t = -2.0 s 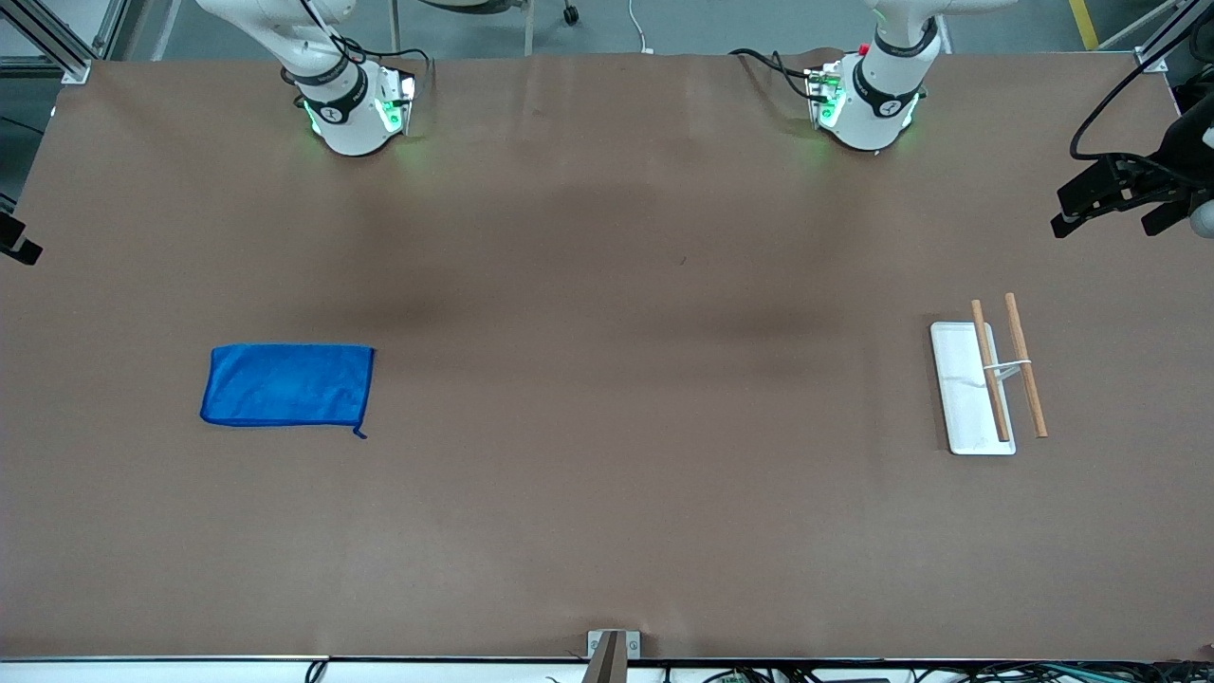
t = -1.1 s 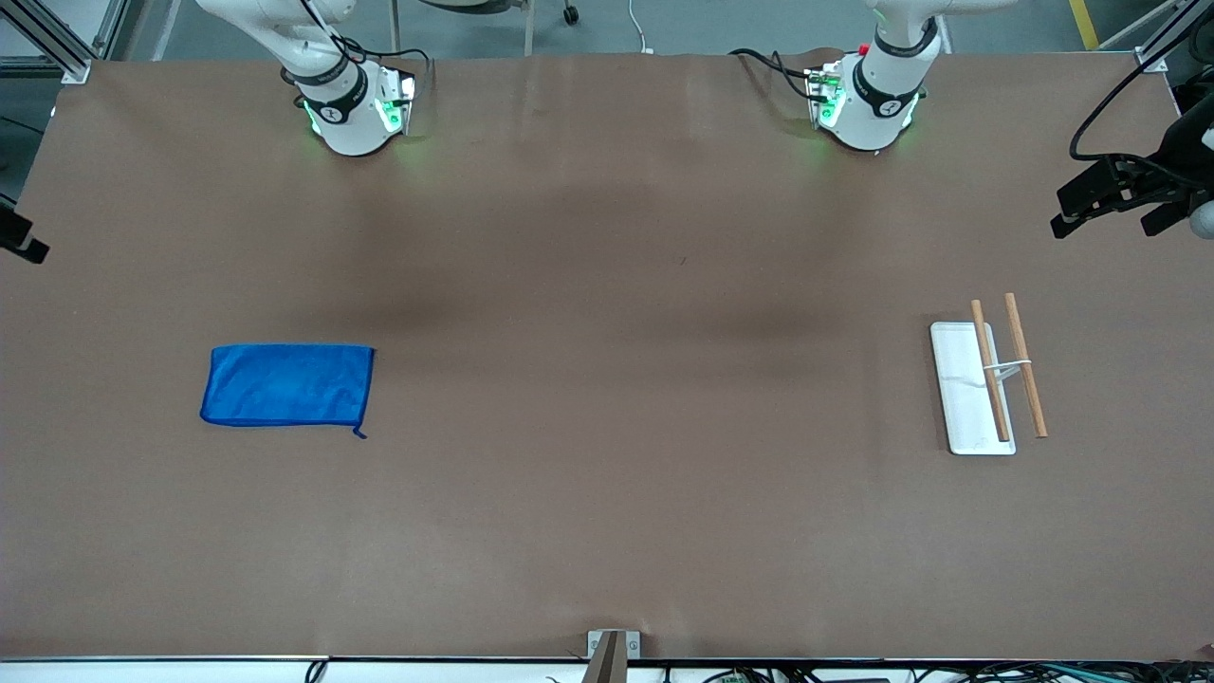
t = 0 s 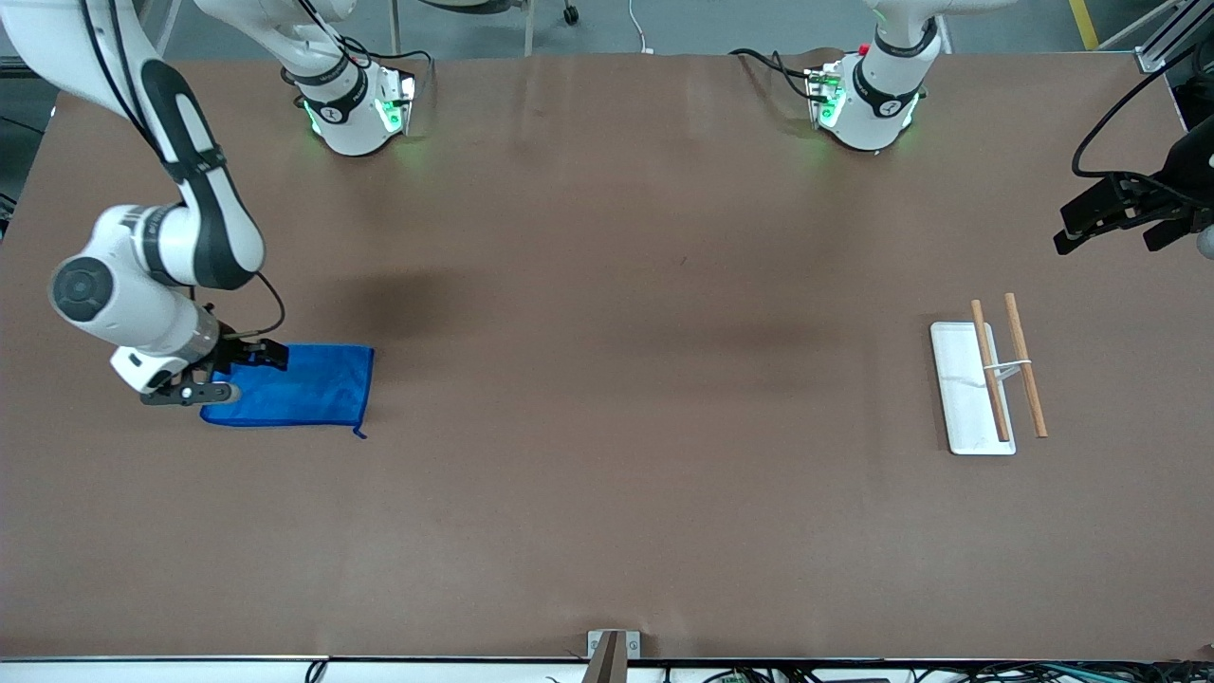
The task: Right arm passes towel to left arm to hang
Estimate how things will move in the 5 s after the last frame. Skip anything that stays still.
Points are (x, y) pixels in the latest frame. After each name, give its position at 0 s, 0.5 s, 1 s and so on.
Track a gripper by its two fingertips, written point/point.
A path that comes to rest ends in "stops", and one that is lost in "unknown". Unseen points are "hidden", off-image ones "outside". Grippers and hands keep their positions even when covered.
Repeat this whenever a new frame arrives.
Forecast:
blue towel: (288, 385) (288, 385) (287, 385) (285, 386) (303, 384) (341, 378) (379, 372) (515, 346) (641, 279) (701, 241) (728, 219)
robot's left gripper: (1062, 246)/(1144, 243) (1062, 240)/(1143, 238) (1066, 224)/(1150, 222) (1066, 221)/(1150, 219) (1063, 219)/(1146, 217) (1059, 219)/(1142, 217) (1021, 221)/(1098, 225) (954, 203)/(1015, 220) (882, 149)/(908, 185) (869, 140)/(860, 174) (831, 153)/(809, 177)
robot's right gripper: (229, 371)/(280, 368) (257, 379)/(305, 375) (259, 378)/(306, 374) (270, 381)/(295, 379) (277, 374)/(284, 374) (269, 365)/(277, 365) (366, 357)/(372, 355) (505, 337)/(510, 334) (628, 266)/(631, 262) (696, 219)/(696, 214) (731, 195)/(730, 190)

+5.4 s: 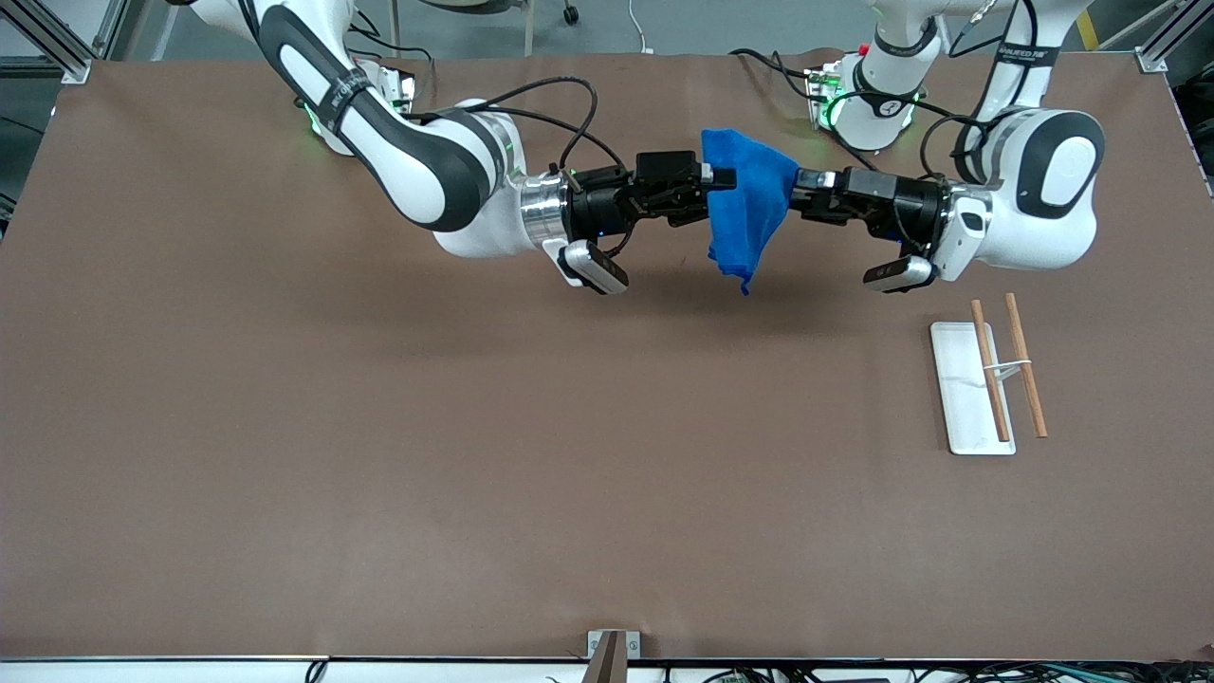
blue towel: (749, 203) (753, 208) (756, 214) (758, 220) (760, 227) (817, 253) (901, 291) (962, 316) (1003, 332) (1016, 336) (1018, 335)
robot's left gripper: (796, 178)/(776, 196) (793, 197)/(776, 210) (785, 210)/(784, 211) (787, 216)/(786, 217) (790, 217)/(789, 218) (837, 235)/(837, 237) (913, 274)/(914, 275) (1027, 302)/(1029, 303) (1045, 328)/(1046, 328) (1043, 330)/(1049, 332) (1059, 321)/(1088, 331)
robot's right gripper: (743, 181)/(741, 175) (743, 187)/(741, 182) (743, 188)/(741, 183) (743, 188)/(740, 182) (738, 206)/(725, 177) (672, 274)/(664, 240) (517, 370)/(531, 341) (330, 385)/(359, 362) (181, 362)/(234, 360) (38, 319)/(115, 324) outside/(39, 267)

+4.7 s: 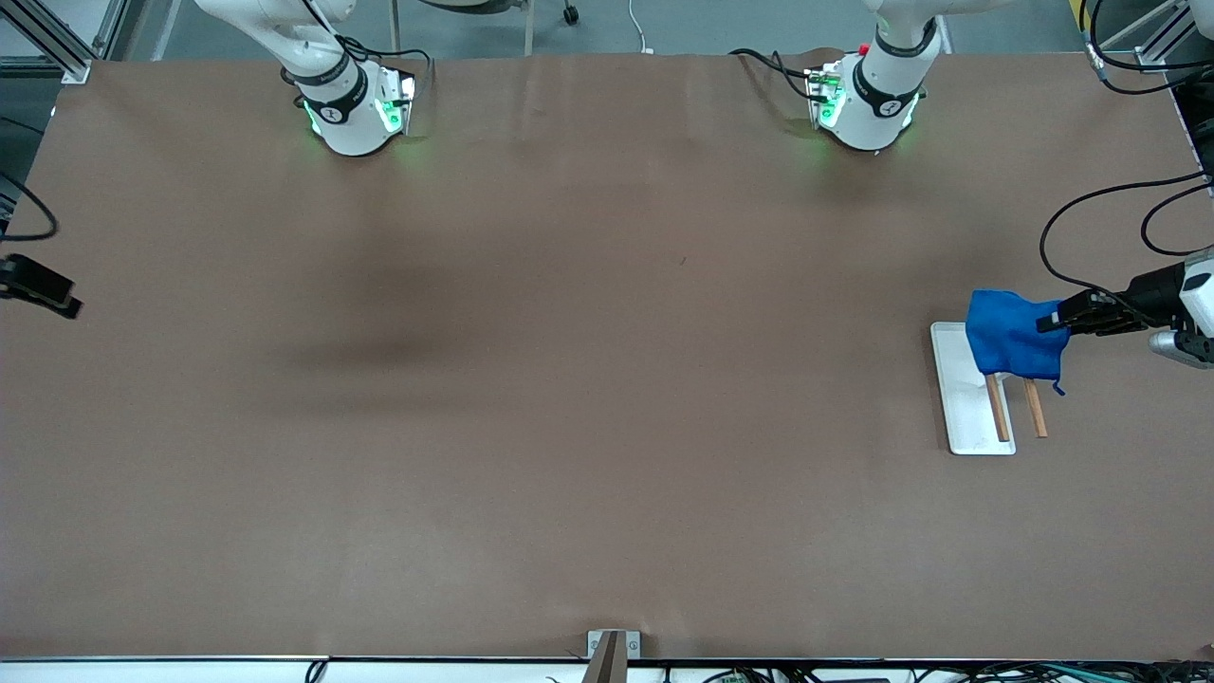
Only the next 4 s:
robot's left gripper: (1041, 328)/(1056, 333) (1083, 319)/(1116, 331) (1123, 312)/(1171, 327) (1105, 279)/(1179, 289) (1065, 245)/(1142, 248) (1081, 206)/(1161, 209) (1069, 211)/(1151, 214) (1064, 228)/(1145, 231) (1063, 236)/(1143, 238)
robot's right gripper: outside/(72, 313) outside/(32, 260) outside/(32, 259) outside/(34, 258) outside/(36, 258) outside/(36, 261) outside/(33, 262) stops

